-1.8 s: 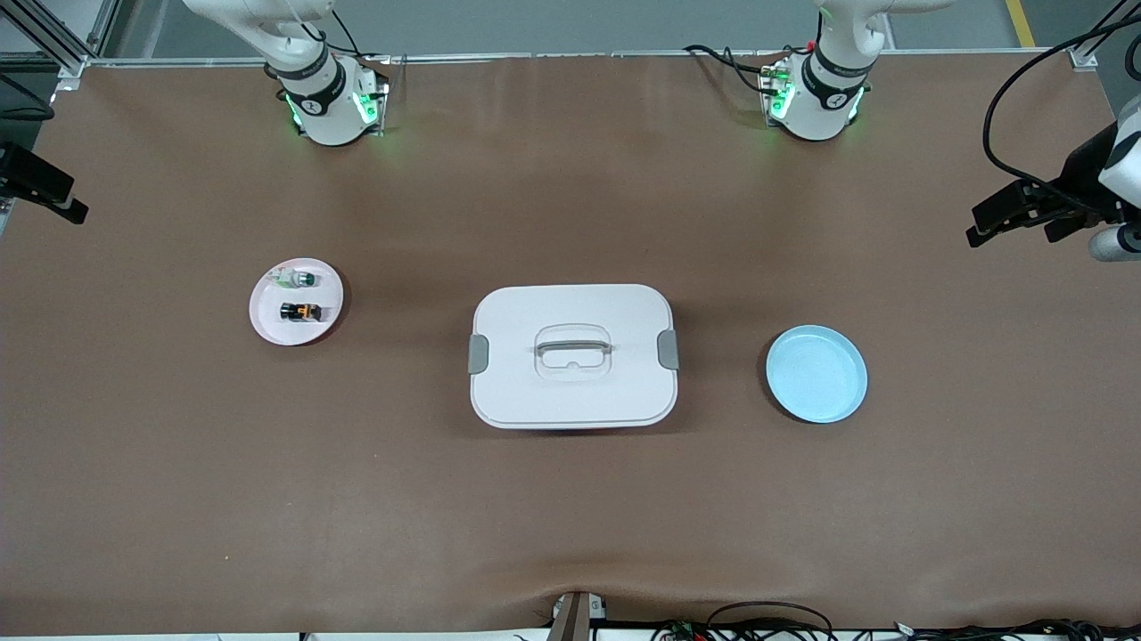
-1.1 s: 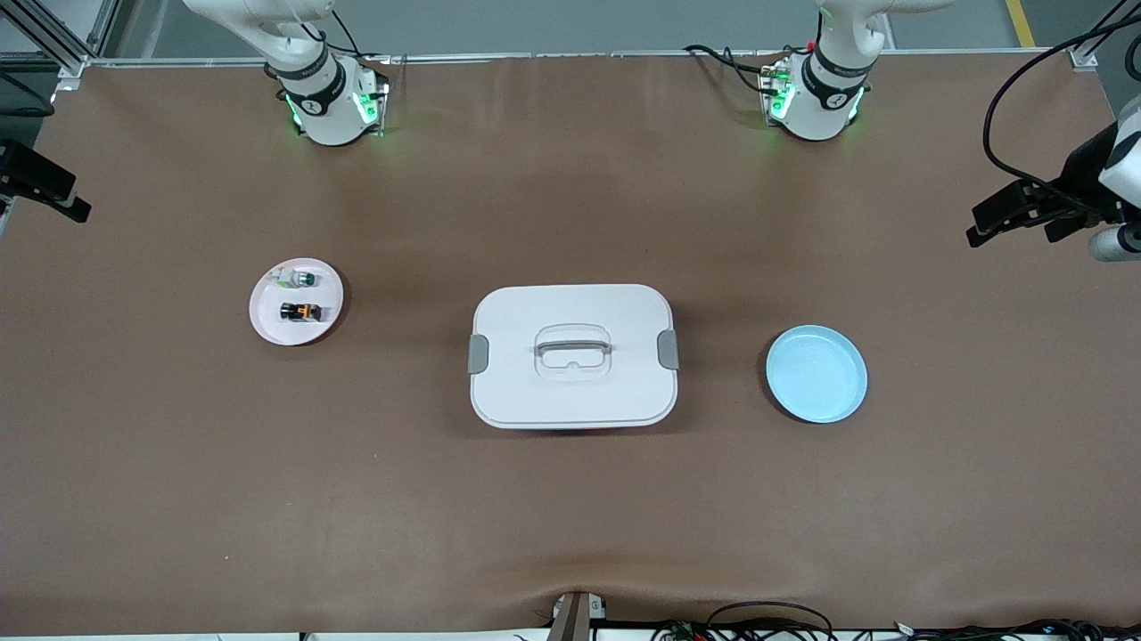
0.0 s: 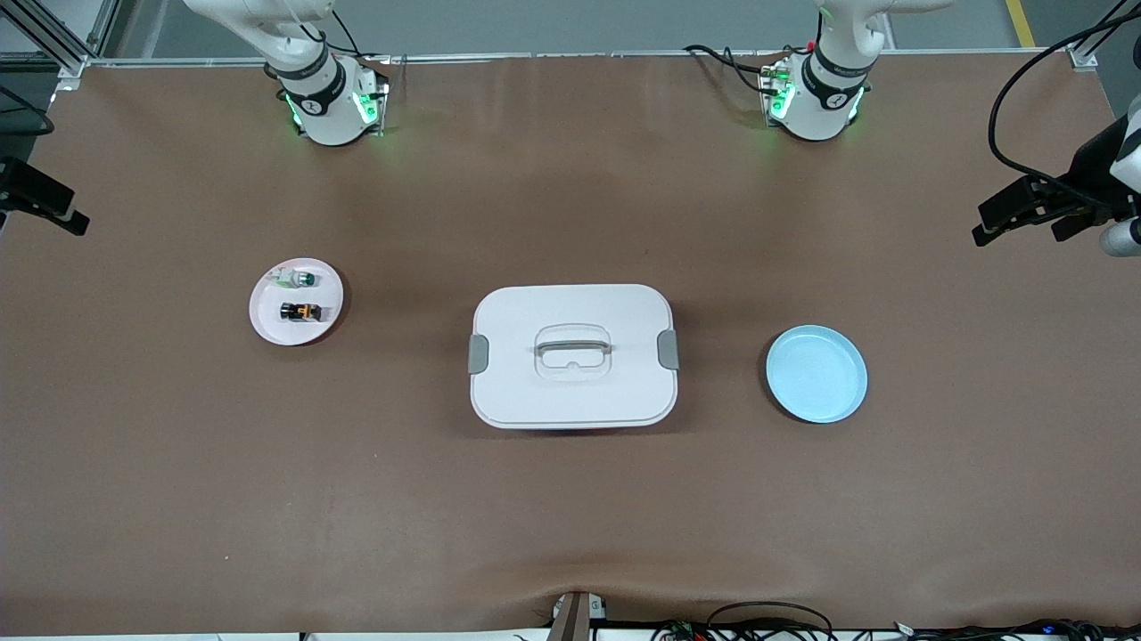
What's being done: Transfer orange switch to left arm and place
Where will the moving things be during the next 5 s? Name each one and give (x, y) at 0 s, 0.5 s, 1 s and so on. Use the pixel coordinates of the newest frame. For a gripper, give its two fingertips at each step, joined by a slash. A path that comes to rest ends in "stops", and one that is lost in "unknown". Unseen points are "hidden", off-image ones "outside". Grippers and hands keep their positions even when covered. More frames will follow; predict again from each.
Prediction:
robot's right gripper: (7, 225)/(85, 228) (79, 267)/(146, 269) (145, 269)/(207, 269) (195, 294)/(252, 295) (231, 304)/(284, 306) (247, 309)/(297, 310) (254, 308)/(304, 308) (262, 310)/(310, 309) (270, 312)/(317, 311) stops

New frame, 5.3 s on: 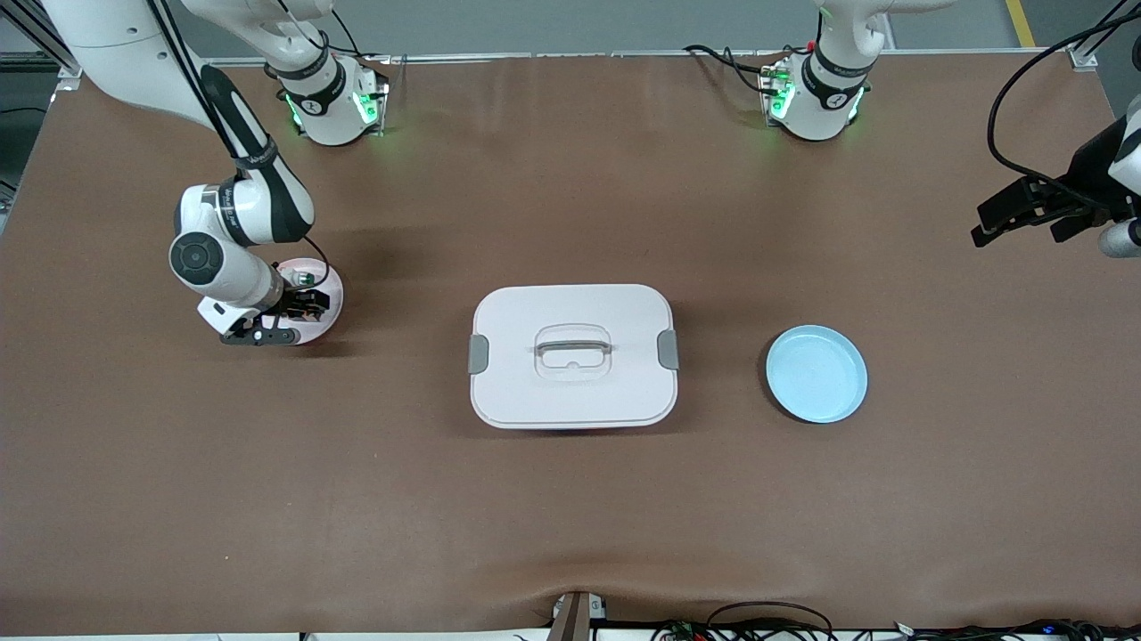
orange and black switch: (301, 312) (301, 312) (301, 310) (306, 303) (326, 295) (367, 289) (425, 283) (476, 283) (526, 283) (557, 291) (562, 307)
robot's left gripper: (978, 241)/(1051, 236) (978, 241)/(1051, 236) (977, 241)/(1050, 237) (966, 239)/(1036, 237) (919, 219)/(975, 230) (830, 228)/(865, 248) (689, 239)/(732, 263) (612, 265)/(655, 277) (560, 278)/(604, 283) (542, 275)/(588, 281) (552, 280)/(598, 293)
robot's right gripper: (273, 309)/(318, 308) (273, 308)/(317, 307) (278, 308)/(311, 308) (279, 298)/(314, 301) (294, 284)/(327, 294) (342, 268)/(374, 288) (409, 248)/(433, 279) (473, 245)/(491, 283) (525, 243)/(537, 285) (563, 253)/(574, 296) (564, 271)/(573, 315)

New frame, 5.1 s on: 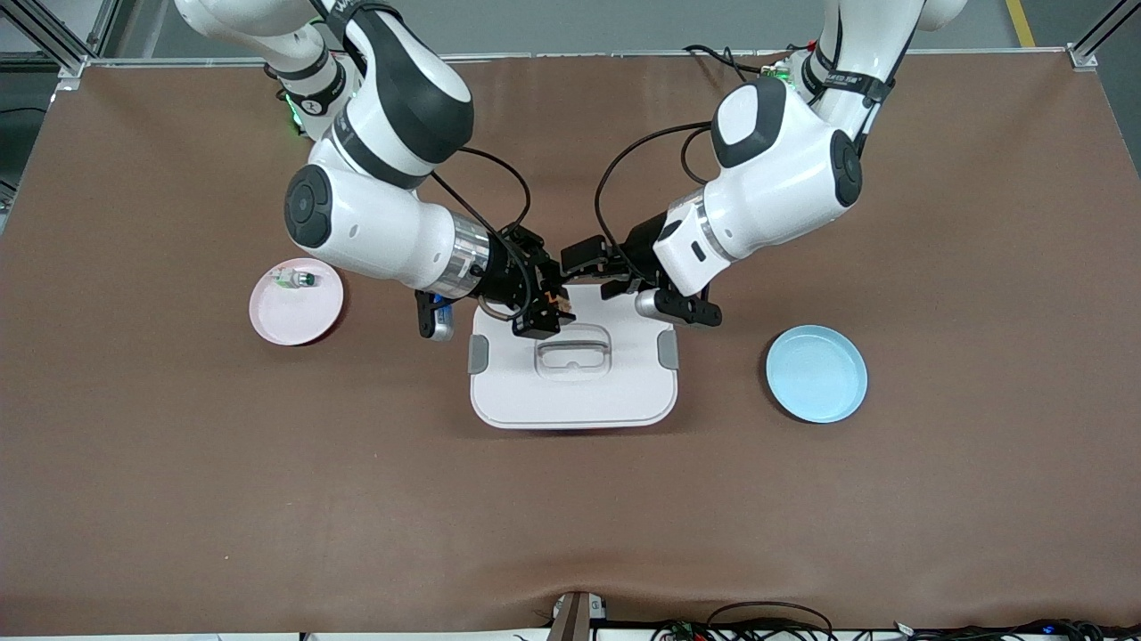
orange and black switch: (562, 310) (563, 312) (572, 313) (574, 312) (578, 313) (578, 314) (578, 316) (605, 309) (661, 295) (764, 282) (850, 284)
robot's left gripper: (552, 280)/(598, 293) (547, 281)/(591, 291) (548, 295)/(589, 302) (547, 297)/(588, 304) (548, 300)/(568, 304) (549, 302)/(568, 305) (550, 303)/(569, 306) (567, 304)/(586, 308) (638, 279)/(661, 287) (752, 265)/(777, 270) (832, 274)/(856, 273)
robot's right gripper: (563, 273)/(571, 317) (565, 275)/(572, 321) (578, 278)/(582, 325) (581, 277)/(585, 325) (585, 277)/(590, 325) (586, 278)/(590, 326) (582, 273)/(586, 336) (563, 286)/(566, 351) (505, 291)/(518, 354) (428, 288)/(457, 341) (368, 284)/(409, 327)

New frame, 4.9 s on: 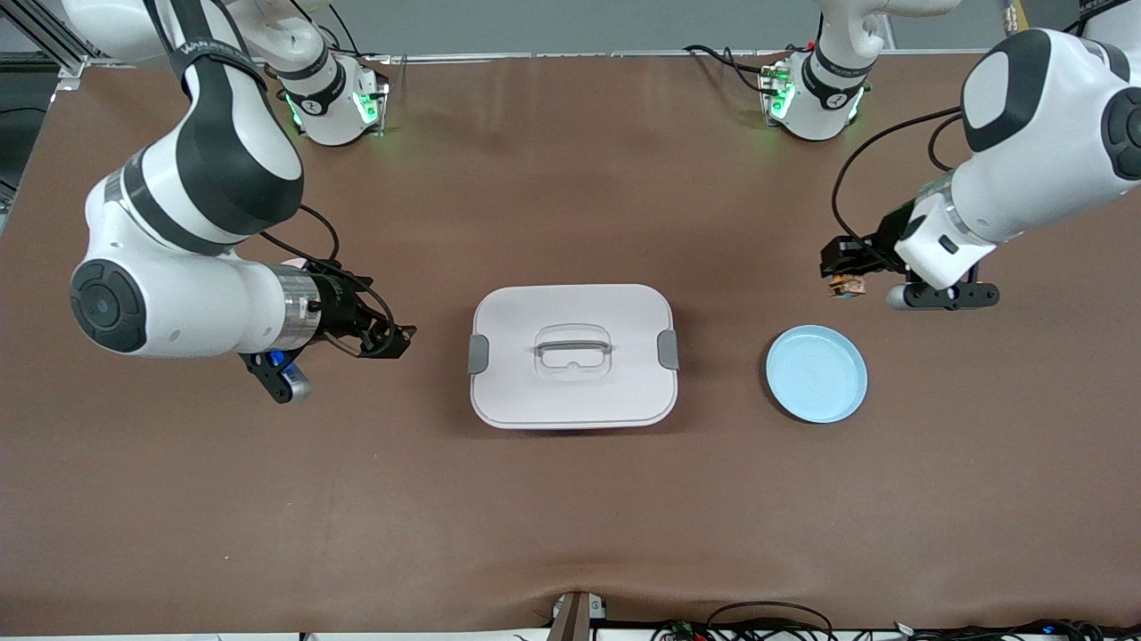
orange and black switch: (845, 283) (878, 291) (875, 315) (865, 341) (844, 359) (834, 365) stops
robot's left gripper: (824, 273)/(848, 273) (857, 282)/(880, 275) (852, 312)/(872, 301) (847, 345)/(862, 330) (831, 363)/(843, 347) (827, 372)/(839, 357) (821, 371)/(833, 356) (818, 370)/(830, 355) (814, 373)/(832, 353) (812, 392)/(843, 360) (834, 396)/(867, 363)
robot's right gripper: (371, 285)/(411, 329) (301, 291)/(355, 320) (207, 302)/(272, 311) (143, 302)/(211, 305) (93, 275)/(167, 279) (81, 272)/(157, 276) (64, 277)/(143, 276) (46, 257)/(128, 256) (46, 246)/(125, 247) (49, 235)/(125, 236) (44, 236)/(121, 237)

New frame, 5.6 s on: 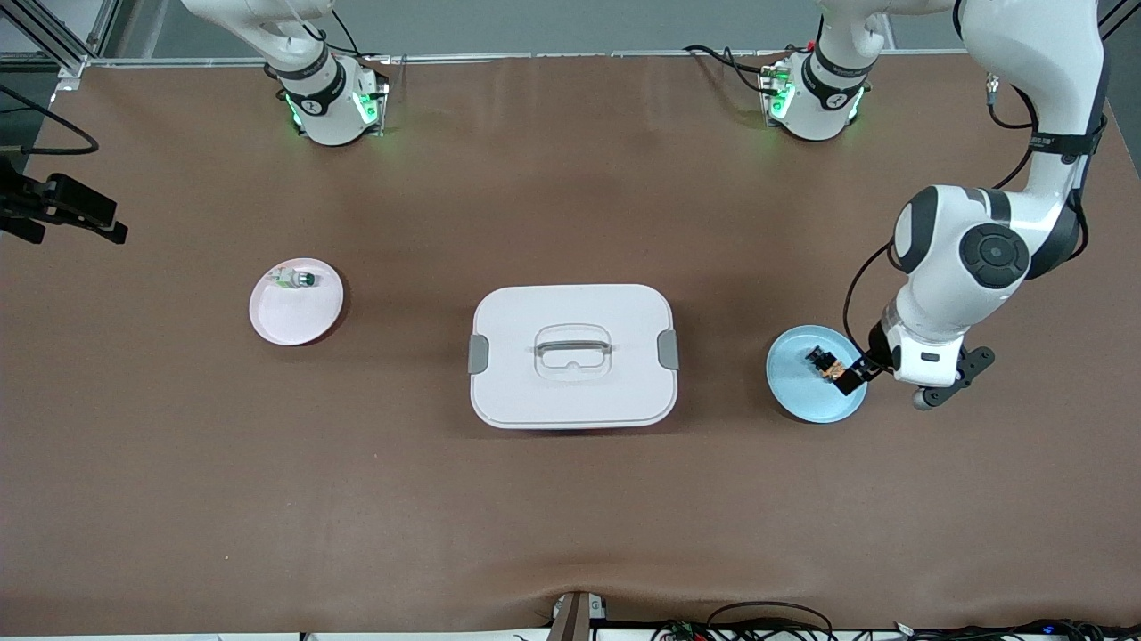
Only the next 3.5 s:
robot's left gripper: (844, 390)/(882, 361) (853, 365)/(902, 349) (881, 335)/(937, 330) (912, 294)/(973, 293) (947, 253)/(1015, 252) (964, 205)/(1039, 207) (1001, 203)/(1079, 202) (982, 233)/(1057, 232)

